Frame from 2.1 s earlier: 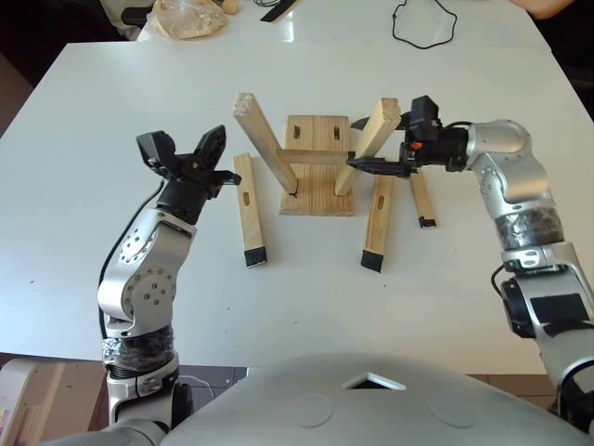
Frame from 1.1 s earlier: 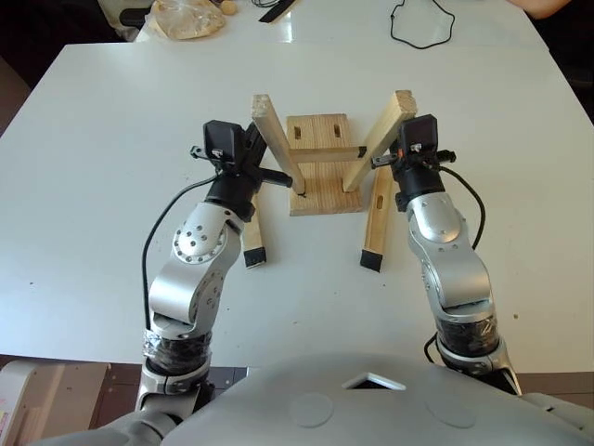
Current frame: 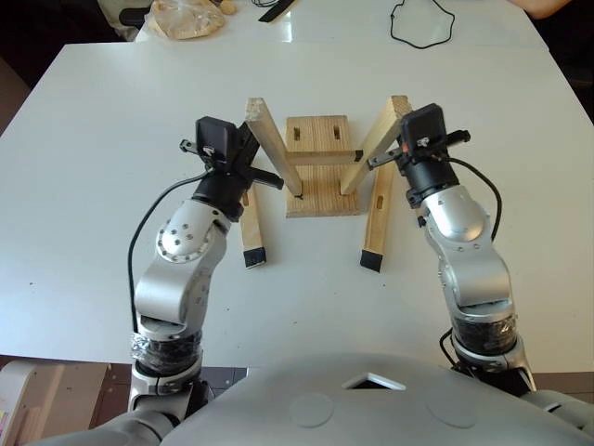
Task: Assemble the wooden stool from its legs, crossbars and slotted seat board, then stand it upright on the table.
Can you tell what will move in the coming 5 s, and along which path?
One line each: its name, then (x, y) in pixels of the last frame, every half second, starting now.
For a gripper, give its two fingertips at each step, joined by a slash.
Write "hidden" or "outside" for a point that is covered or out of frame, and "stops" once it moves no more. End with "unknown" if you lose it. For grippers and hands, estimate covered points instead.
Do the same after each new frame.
partly assembled wooden stool: (324, 156) (324, 156) (324, 156) (325, 156) (323, 156) (315, 159) (301, 165) (286, 170) (289, 172) (293, 175) (298, 172)
slotted wooden leg with black tip: (250, 211) (250, 211) (250, 211) (250, 211) (250, 211) (248, 211) (245, 212) (242, 213) (242, 212) (241, 211) (235, 208)
short wooden crossbar with black ends: (421, 198) (421, 198) (421, 198) (421, 198) (421, 198) (425, 200) (434, 205) (444, 210) stops
left gripper: (249, 124)/(255, 118) (261, 40)/(269, 36) (283, 23)/(293, 21) (238, 17)/(250, 16) (215, 73)/(226, 73) (261, 184)/(267, 183) (248, 185)/(254, 185) (235, 187)/(240, 187) (260, 209)/(265, 209) (285, 231)/(289, 232) (304, 241)/(307, 242)
right gripper: (394, 124)/(401, 121) (377, 43)/(384, 42) (357, 26)/(366, 27) (382, 19)/(391, 19) (391, 64)/(398, 62) (354, 157)/(357, 153) (351, 152)/(354, 149) (348, 147)/(352, 144) stops

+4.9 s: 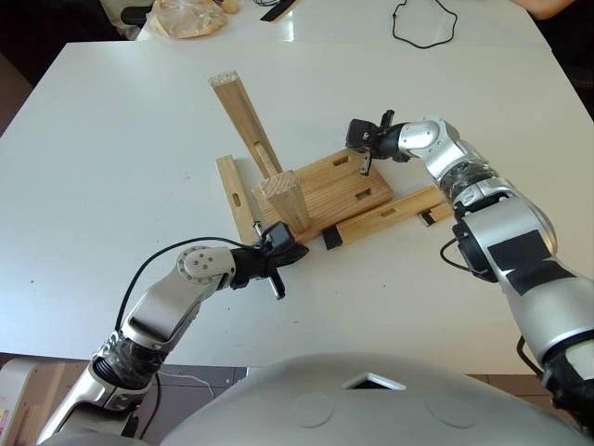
partly assembled wooden stool: (295, 177) (298, 155) (294, 144) (306, 143) (316, 141) stops
slotted wooden leg with black tip: (240, 210) (223, 204) stops
slotted wooden leg with black tip: (381, 217) (382, 220) (383, 225) (384, 228) stops
short wooden crossbar with black ends: (445, 210) (445, 210) (446, 210) (448, 210) (452, 208) (453, 208) (453, 207) (454, 206) (459, 203) (461, 203) (471, 200)
left gripper: (305, 249)/(309, 250) (294, 216)/(298, 217) (281, 197)/(286, 198) (276, 191)/(281, 191) (278, 189)/(283, 188) (245, 163)/(250, 162) (234, 158)/(240, 157) (232, 162)/(239, 161) (235, 173)/(242, 171) (238, 175)/(245, 173) (239, 178)/(247, 176)
right gripper: (347, 146)/(350, 142) (360, 151)/(363, 148) (362, 172)/(365, 169) (352, 203)/(355, 200) (329, 222)/(332, 219) (402, 168)/(407, 164) (422, 183)/(439, 171) (433, 214)/(460, 197) (464, 220)/(491, 206) (428, 207)/(453, 192) (443, 213)/(468, 199)

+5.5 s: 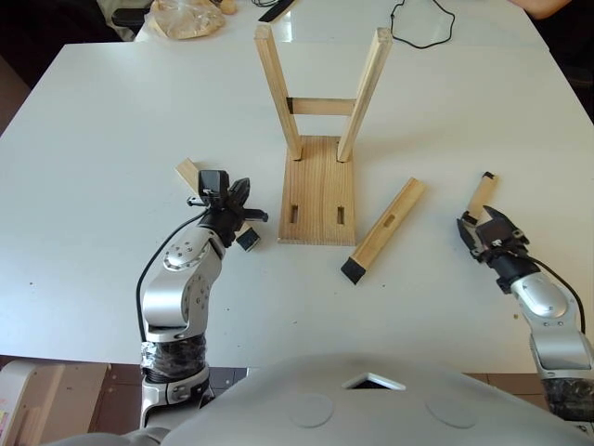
short wooden crossbar with black ends: (481, 198) (482, 199) (481, 197) (480, 195) (498, 162) (416, 34) (365, 31) (342, 59) (327, 80) (288, 100) (232, 122)
left gripper: (240, 180)/(249, 178) (240, 181)/(248, 179) (241, 178)/(249, 176) (243, 178)/(251, 176) (208, 138)/(219, 133) (240, 26)/(259, 24) (279, 0)/(303, 1) (290, 0)/(317, 4) (285, 0)/(313, 2) (257, 24)/(282, 26) (212, 65)/(231, 69)
right gripper: (458, 218)/(484, 205) (459, 225)/(485, 225) (458, 219)/(483, 223) (465, 213)/(483, 217) (490, 176)/(503, 181) (426, 66)/(436, 66) (392, 77)/(402, 72) (380, 111)/(390, 103) (370, 132)/(380, 123) (364, 145)/(375, 134) (362, 156)/(374, 143)

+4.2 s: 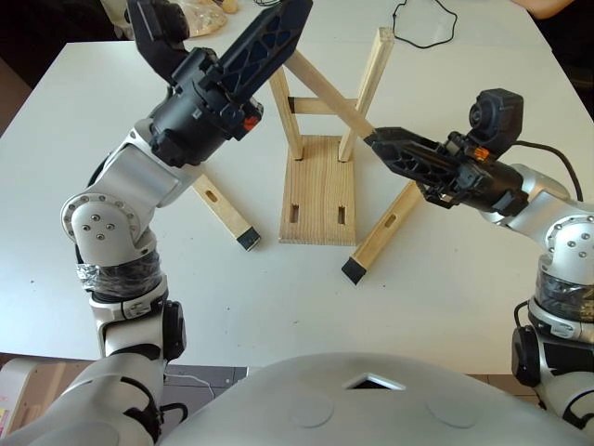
short wooden crossbar with black ends: (321, 87) (265, 109) (210, 131) (181, 155) (194, 175) stops
left gripper: (283, 0)/(312, 0) (239, 41)/(262, 43) (195, 81)/(211, 86) (177, 118)/(190, 126) (194, 139)/(206, 149) (194, 140)/(206, 150) (193, 144)/(205, 154) (195, 143)/(206, 151) (148, 102)/(167, 111) (114, 70)/(138, 77) (162, 101)/(183, 101)
right gripper: (365, 138)/(375, 129) (363, 149)/(374, 138) (361, 160)/(374, 146) (357, 173)/(371, 157) (360, 163)/(374, 148) (358, 165)/(372, 150) (355, 166)/(369, 154) (355, 164)/(369, 153) (369, 149)/(386, 140) (382, 134)/(400, 128) (370, 138)/(387, 131)

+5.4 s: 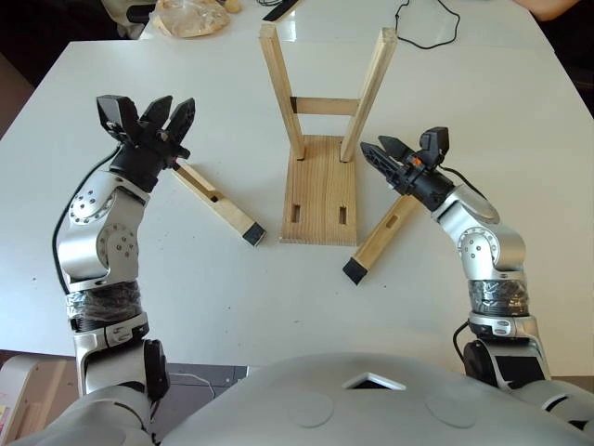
slotted wooden leg with black tip: (220, 203) (220, 203) (224, 198) (232, 186) (221, 192) (179, 205) (167, 187) (207, 88) (310, 32) (370, 28) (389, 55)
short wooden crossbar with black ends: (193, 176) (193, 176) (213, 171) (254, 163) (246, 169) (208, 182) (173, 149) (146, 39) hidden hidden hidden
left gripper: (172, 96)/(193, 98) (168, 162)/(194, 157) (180, 199)/(210, 191) (215, 195)/(247, 191) (225, 207)/(247, 199) (178, 222)/(194, 215) (172, 201)/(188, 192) (208, 97)/(224, 89) (305, 28)/(328, 26) (362, 13)/(391, 4) (376, 46)/(407, 32)
right gripper: (360, 143)/(378, 137) (363, 154)/(381, 148) (364, 164)/(381, 158) (362, 173)/(379, 167) (360, 174)/(378, 168) (365, 176)/(383, 171) (367, 176)/(384, 171) (378, 144)/(396, 141) (406, 41)/(431, 40) outside outside

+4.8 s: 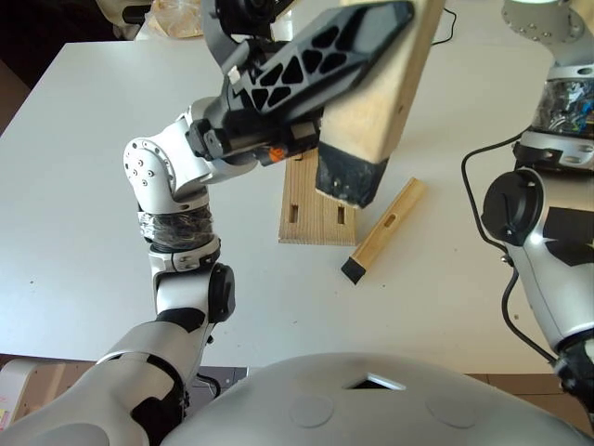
partly assembled wooden stool: (319, 143) (319, 143) (319, 143) (319, 143) (319, 143) (320, 142) (320, 141) (320, 139) (328, 127) (332, 122) (334, 121)
slotted wooden leg with black tip: (390, 46) (388, 67) (381, 74) (373, 81) (366, 88) (365, 109) (364, 130) (364, 151) (365, 153) (375, 152) (381, 151)
short wooden crossbar with black ends: hidden hidden hidden hidden (300, 48) (302, 84) (304, 120) (306, 156) (308, 158) (318, 148) (324, 148)
left gripper: (381, 25)/(413, 7) (369, 77)/(399, 69) (320, 71)/(343, 63) (270, 64)/(287, 58) (221, 58)/(231, 52) (204, 65)/(213, 59) (187, 72)/(195, 66) (171, 80)/(177, 72) (175, 81)/(182, 74) (182, 83)/(189, 77) (184, 86)/(190, 79)
right gripper: outside outside outside outside (351, 0)/(362, 0) (346, 46)/(355, 38) (342, 92)/(348, 76) (338, 138)/(341, 114) (339, 153)/(341, 125) (351, 152)/(355, 128) (360, 154)/(363, 130)

